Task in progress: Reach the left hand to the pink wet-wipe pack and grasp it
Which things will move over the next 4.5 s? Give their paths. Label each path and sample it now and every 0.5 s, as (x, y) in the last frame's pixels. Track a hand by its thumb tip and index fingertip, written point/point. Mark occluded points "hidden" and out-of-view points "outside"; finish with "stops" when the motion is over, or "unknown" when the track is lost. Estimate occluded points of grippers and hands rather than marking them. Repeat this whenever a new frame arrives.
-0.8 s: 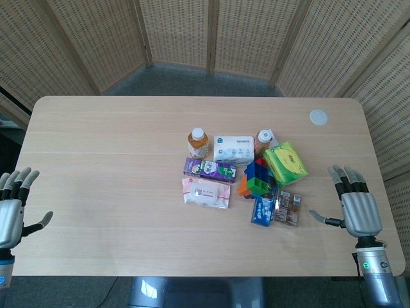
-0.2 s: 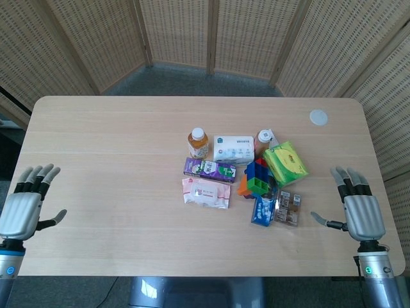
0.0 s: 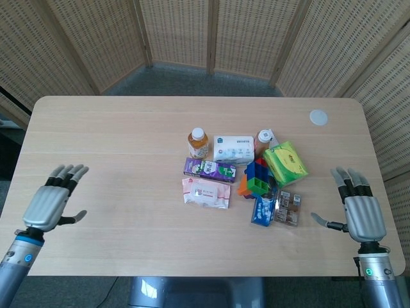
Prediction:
pink wet-wipe pack: (206, 193) (206, 193) (206, 193) (206, 195) (205, 202) (202, 209) (201, 210) (198, 208) (193, 196) (174, 157)
left robot hand: (85, 212)/(88, 167) (149, 211)/(169, 175) (174, 213)/(196, 180) (193, 217)/(215, 187) (189, 225)/(213, 195) (187, 222)/(209, 191) (192, 221)/(212, 194) (193, 219)/(209, 196) (189, 208)/(202, 184) (168, 174)/(178, 142)
right robot hand: (312, 214)/(332, 169) (327, 217)/(353, 173) (337, 218)/(367, 174) (345, 219)/(378, 175) (345, 218)/(378, 174) (343, 218)/(375, 174) (349, 219)/(383, 176) (350, 219)/(384, 177) (346, 218)/(380, 175) (334, 216)/(363, 173)

